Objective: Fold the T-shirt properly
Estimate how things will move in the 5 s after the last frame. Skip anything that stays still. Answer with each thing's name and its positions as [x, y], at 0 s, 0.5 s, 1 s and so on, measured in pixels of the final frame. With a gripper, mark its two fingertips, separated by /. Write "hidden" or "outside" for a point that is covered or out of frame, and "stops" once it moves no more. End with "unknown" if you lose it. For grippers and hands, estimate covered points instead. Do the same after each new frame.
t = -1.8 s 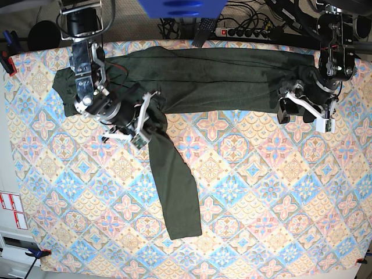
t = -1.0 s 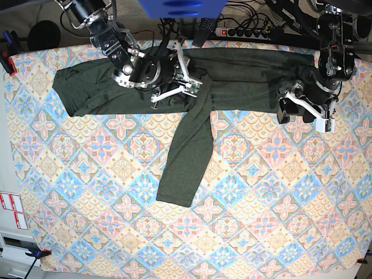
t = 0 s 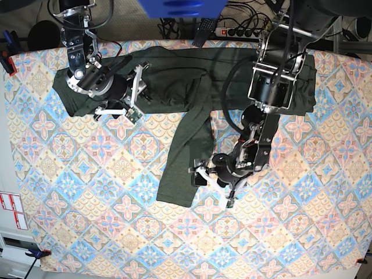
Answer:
dark green long-sleeved T-shirt: [187, 95] [187, 94] [187, 94] [186, 90] [185, 84] stops
robot's left gripper: [216, 181]/[195, 180] [204, 170]/[183, 170] [185, 165]/[184, 165] [218, 154]/[218, 154] [269, 120]/[268, 120] [295, 90]/[294, 90] [292, 78]/[289, 78] [333, 89]/[309, 90] [328, 91]/[304, 92] [317, 83]/[294, 83] [297, 77]/[279, 76]
robot's right gripper: [144, 96]/[135, 104] [140, 100]/[131, 109] [140, 101]/[130, 110] [140, 103]/[130, 112] stops

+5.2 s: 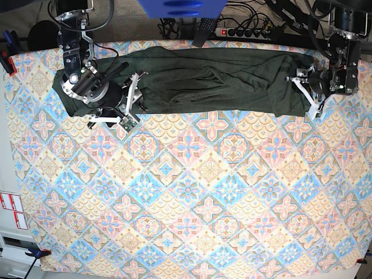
dark green long-sleeved T-shirt: [185, 81] [184, 81] [216, 92] [219, 94] [207, 92] stops
robot's left gripper: [289, 77]/[279, 76] [295, 89]/[293, 89] [341, 118]/[338, 118] [309, 109]/[306, 108] [265, 101]/[262, 100] [250, 89]/[238, 85] [305, 115]/[288, 112] [314, 116]/[298, 114] [314, 116]/[298, 113] [314, 111]/[298, 109] [309, 111]/[293, 109]
robot's right gripper: [141, 104]/[131, 113] [141, 104]/[131, 113] [141, 104]/[131, 113] [140, 105]/[130, 114] [140, 105]/[130, 114] [140, 105]/[130, 114] [129, 96]/[119, 105] [114, 81]/[102, 89] [135, 70]/[124, 75] [114, 83]/[102, 87] [117, 77]/[102, 80]

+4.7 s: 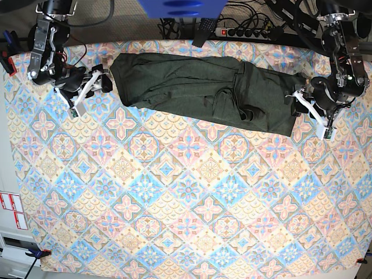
dark green long-sleeved T-shirt: [208, 91] [209, 91] [209, 91] [211, 91] [202, 95] [186, 101] [181, 104] [194, 102] [206, 101] [213, 101] [214, 102]
robot's left gripper: [309, 111]/[293, 108] [309, 111]/[293, 109] [309, 112]/[293, 109] [309, 112]/[293, 109] [310, 112]/[294, 110] [314, 118]/[298, 116] [330, 118]/[314, 118] [332, 118]/[316, 118] [332, 115]/[316, 115] [332, 111]/[317, 111] [303, 104]/[288, 101]
robot's right gripper: [111, 81]/[95, 86] [121, 81]/[107, 82] [140, 78]/[126, 82] [156, 72]/[142, 76] [147, 80]/[146, 80] [114, 97]/[113, 96] [98, 115]/[97, 115] [146, 113]/[146, 114] [184, 122]/[183, 123] [232, 116]/[230, 121] [180, 132]/[174, 141]

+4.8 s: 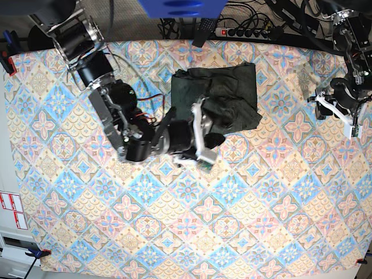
robot's left gripper: [331, 111]/[315, 112] [271, 98]/[256, 92] [245, 90]/[231, 86] [228, 81]/[216, 82] [214, 83]/[202, 82] [207, 95]/[196, 98] [202, 95]/[202, 95] [232, 81]/[232, 81] [210, 99]/[210, 99] [198, 89]/[182, 93] [199, 90]/[184, 92]
robot's right gripper: [217, 120]/[211, 133] [152, 132]/[145, 139] [141, 126]/[134, 132] stops

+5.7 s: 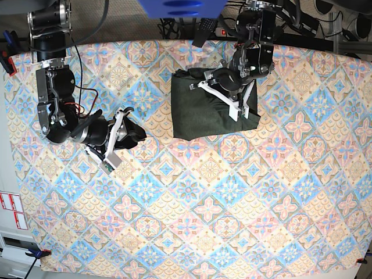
robot's left gripper: [205, 89]/[198, 90] [218, 88]/[217, 89] [254, 79]/[253, 79] [258, 62]/[258, 63] [255, 91]/[254, 91] [253, 83]/[253, 83] [235, 73]/[235, 74] [243, 76]/[243, 76] [229, 76]/[228, 76] [232, 84]/[231, 84] [243, 111]/[243, 111]
robot's right gripper: [142, 128]/[134, 134] [142, 127]/[135, 134] [142, 127]/[135, 133] [142, 127]/[134, 134] [159, 118]/[152, 126] [186, 114]/[182, 125] [228, 105]/[227, 114] [228, 106]/[228, 112] [216, 110]/[216, 115] [196, 127]/[195, 128] [171, 130]/[170, 132]

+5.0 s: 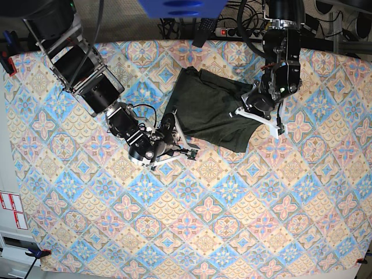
dark green long-sleeved T-shirt: [213, 109] [212, 111] [211, 112] [210, 114] [206, 119] [205, 119] [206, 120] [206, 121] [207, 120] [181, 135] [162, 146]
robot's left gripper: [243, 111]/[243, 111] [250, 96]/[250, 96] [253, 80]/[252, 80] [257, 107]/[256, 108] [235, 138]/[234, 138] [248, 153]/[247, 153] [302, 126]/[301, 126] [306, 111]/[306, 111] [306, 111]/[306, 111] [301, 112]/[301, 112] [301, 111]/[301, 112]
robot's right gripper: [171, 130]/[170, 132] [162, 143]/[161, 144] [176, 139]/[175, 140] [173, 118]/[173, 119] [159, 104]/[159, 105] [161, 114]/[160, 115] [206, 103]/[206, 104] [229, 90]/[228, 91] [222, 85]/[222, 86] [192, 109]/[192, 110] [138, 128]/[138, 128]

